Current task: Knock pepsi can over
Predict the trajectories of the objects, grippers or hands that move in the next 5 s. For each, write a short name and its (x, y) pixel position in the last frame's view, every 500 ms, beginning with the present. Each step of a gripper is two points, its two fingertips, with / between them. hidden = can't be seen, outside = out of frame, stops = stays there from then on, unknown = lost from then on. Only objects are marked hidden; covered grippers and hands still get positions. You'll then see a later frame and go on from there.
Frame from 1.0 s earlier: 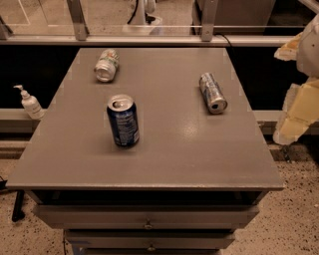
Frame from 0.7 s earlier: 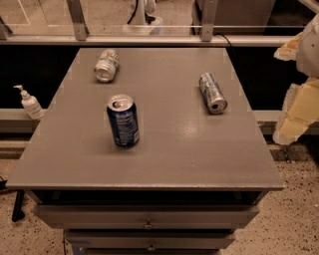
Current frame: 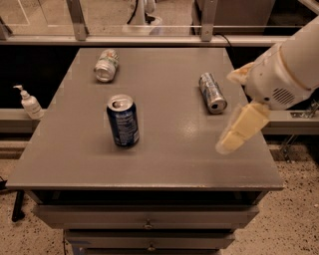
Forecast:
blue pepsi can: (123, 121) (123, 121) (123, 121) (122, 122) (120, 122) (118, 124) (116, 125) (121, 122) (129, 113) (137, 103) (142, 103)
white gripper with yellow fingers: (220, 149)/(229, 77) (169, 144)/(186, 80) (123, 133)/(150, 73) (105, 140)/(135, 82) (88, 147)/(121, 91) (92, 141)/(115, 100) (97, 134)/(110, 110) (104, 129)/(115, 106) (114, 121)/(123, 97) (125, 114)/(129, 89) (131, 118)/(131, 91)

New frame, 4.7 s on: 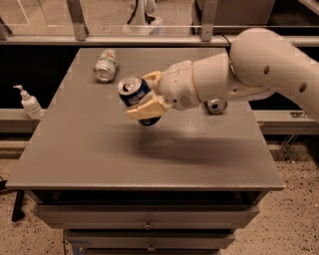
blue pepsi can: (140, 101) (143, 104) (143, 111) (141, 120) (141, 128) (142, 127) (143, 125) (143, 125) (144, 127) stops
white gripper with yellow fingers: (128, 114)/(131, 88) (133, 120)/(132, 93) (135, 129)/(130, 101) (135, 138)/(127, 109) (137, 146)/(126, 118) (139, 145)/(127, 116) (141, 143)/(127, 115) (152, 149)/(123, 104) (163, 155)/(122, 98) (170, 152)/(134, 95) (185, 143)/(160, 85)

